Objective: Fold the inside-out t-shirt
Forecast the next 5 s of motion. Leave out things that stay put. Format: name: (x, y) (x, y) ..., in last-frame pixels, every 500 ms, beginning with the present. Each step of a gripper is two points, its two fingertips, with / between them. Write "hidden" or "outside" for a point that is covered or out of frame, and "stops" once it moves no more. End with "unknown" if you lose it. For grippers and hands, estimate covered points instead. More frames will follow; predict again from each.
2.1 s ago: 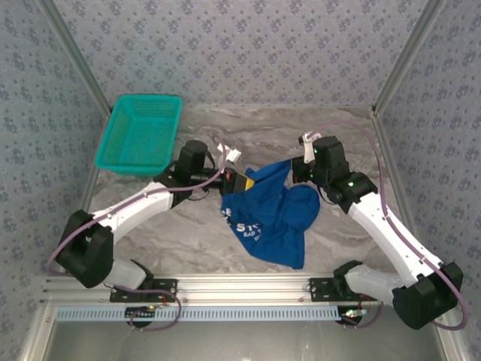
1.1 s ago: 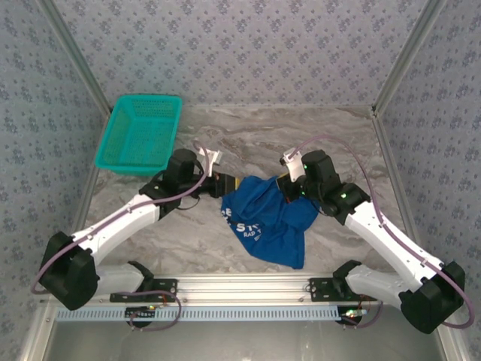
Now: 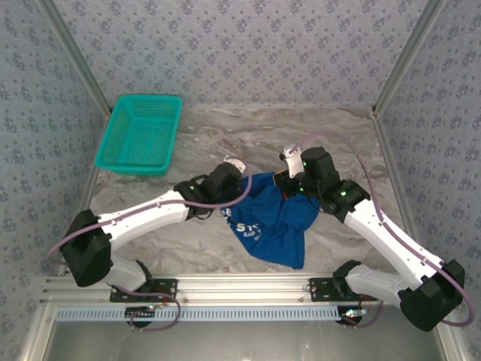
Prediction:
robot's left gripper: (226, 180)/(236, 185) (225, 175)/(225, 175) (244, 188)/(244, 188) (247, 170)/(247, 171) (243, 180)/(248, 183) (254, 185)/(266, 196) (252, 168)/(265, 177) (243, 162)/(243, 162) (248, 167)/(248, 167) stops
robot's right gripper: (275, 176)/(275, 176) (272, 177)/(273, 177) (273, 172)/(273, 172) (283, 165)/(283, 165) (280, 175)/(281, 174) (277, 164)/(278, 164) (277, 164)/(277, 164) (278, 166)/(278, 166) (279, 174)/(287, 172) (258, 192)/(263, 187) (259, 189)/(264, 186)

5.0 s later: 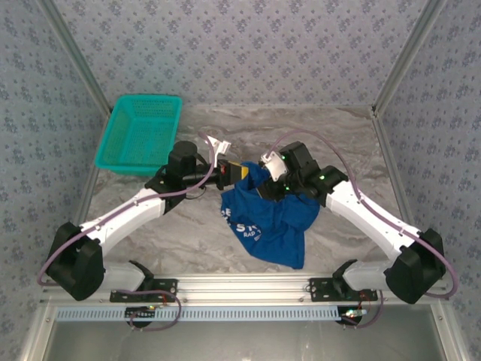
robot's left gripper: (247, 170)/(247, 170) (248, 171)/(248, 171) (248, 173)/(248, 173) (241, 169)/(241, 169) (237, 169)/(237, 169) (241, 170)/(241, 170) (241, 171)/(241, 171) (223, 176)/(229, 177) (222, 180)/(231, 180) (235, 183)/(243, 180) (237, 184)/(247, 183)
robot's right gripper: (259, 190)/(265, 186) (261, 191)/(267, 187) (261, 191)/(265, 188) (261, 189)/(261, 189) (258, 213)/(260, 210) (248, 190)/(256, 182) (244, 186)/(248, 183) (254, 175)/(254, 175) (249, 175)/(250, 174) stops

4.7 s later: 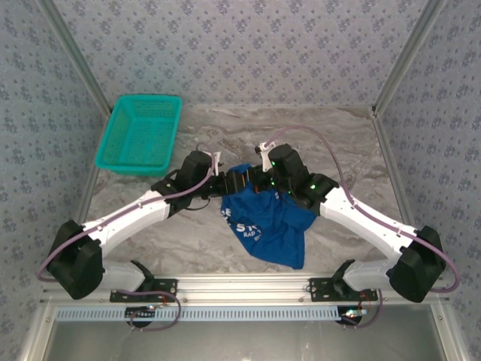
blue t-shirt: (271, 216) (271, 216) (271, 215) (271, 213) (273, 213) (275, 216) (278, 220) (280, 221) (282, 208) (277, 211) (276, 209)
robot's left gripper: (233, 183)/(243, 181) (242, 188)/(248, 187) (248, 188)/(248, 188) (232, 177)/(232, 177) (227, 180)/(227, 180) (268, 195)/(268, 195) (232, 179)/(245, 183) (217, 196)/(232, 197) (234, 194)/(248, 206) (226, 173)/(242, 185) (234, 167)/(248, 171)
robot's right gripper: (250, 171)/(250, 171) (250, 171)/(250, 171) (255, 169)/(255, 169) (272, 167)/(273, 167) (288, 160)/(288, 160) (319, 170)/(320, 170) (332, 184)/(352, 186) (261, 207)/(277, 200) (288, 148)/(290, 148) (269, 177)/(284, 172) (250, 229)/(270, 223)

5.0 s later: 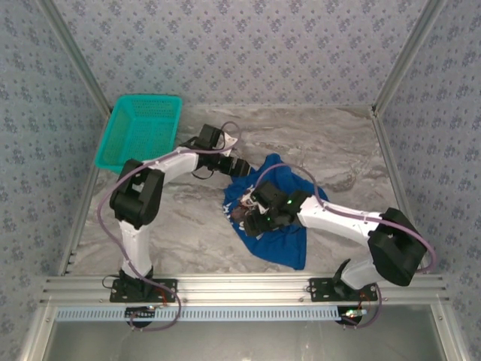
blue t-shirt: (276, 209) (275, 209) (283, 183) (278, 187) (281, 185) (277, 186) (271, 194) stops
robot's left gripper: (233, 167)/(248, 171) (242, 174)/(242, 174) (219, 164)/(220, 164) (229, 173)/(230, 172) (231, 169)/(232, 169) (222, 171)/(223, 171) (196, 170)/(213, 170) (243, 192)/(254, 198) (255, 188)/(255, 188) (245, 182)/(245, 182) (245, 181)/(245, 181)
robot's right gripper: (250, 229)/(270, 222) (270, 231)/(270, 231) (332, 175)/(332, 175) (263, 197)/(277, 190) (244, 209)/(254, 199) (260, 196)/(260, 196) (267, 187)/(267, 187) (267, 186)/(268, 186) (278, 184)/(278, 184) (281, 183)/(291, 180) (258, 194)/(264, 189)

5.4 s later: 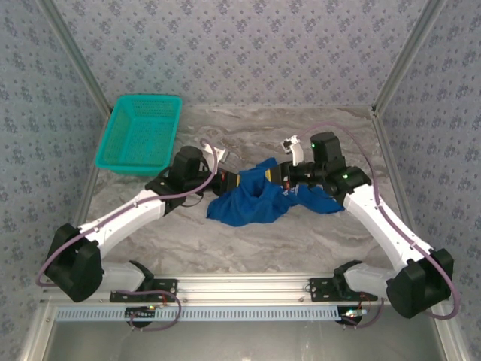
robot's left gripper: (238, 177)/(239, 178) (231, 179)/(243, 188) (249, 181)/(257, 189) (254, 174)/(254, 174) (255, 174)/(255, 174) (239, 173)/(239, 173) (225, 171)/(236, 171) (234, 175)/(246, 186) (249, 174)/(254, 180) (248, 161)/(248, 161) (248, 161)/(248, 161)
robot's right gripper: (266, 174)/(266, 174) (262, 168)/(262, 168) (262, 168)/(262, 168) (273, 172)/(284, 171) (262, 190)/(276, 187) (270, 171)/(271, 171) (264, 175)/(264, 174) (264, 174)/(264, 174) (265, 176)/(265, 176) (285, 164)/(293, 165) (259, 189)/(270, 183)

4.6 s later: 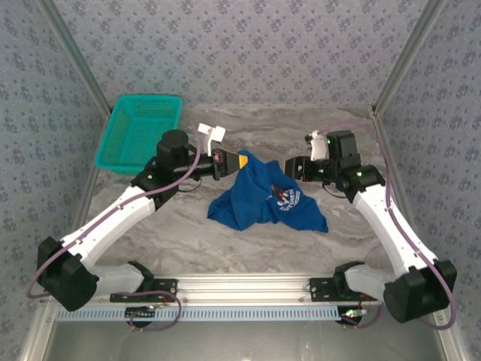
robot's left gripper: (246, 159)/(246, 159) (249, 163)/(249, 163) (248, 168)/(248, 168) (249, 170)/(249, 170) (232, 168)/(232, 168) (225, 159)/(226, 159) (216, 167)/(229, 175) (248, 170)/(253, 179) (254, 173)/(255, 174) (253, 164)/(253, 164) (254, 158)/(254, 158)
robot's right gripper: (284, 167)/(294, 168) (260, 187)/(271, 182) (265, 179)/(277, 175) (254, 182)/(264, 178) (265, 163)/(266, 163) (260, 177)/(260, 177) (260, 171)/(260, 171) (261, 171)/(261, 171) (261, 170)/(261, 170) (269, 158)/(276, 157) (263, 181)/(274, 174)

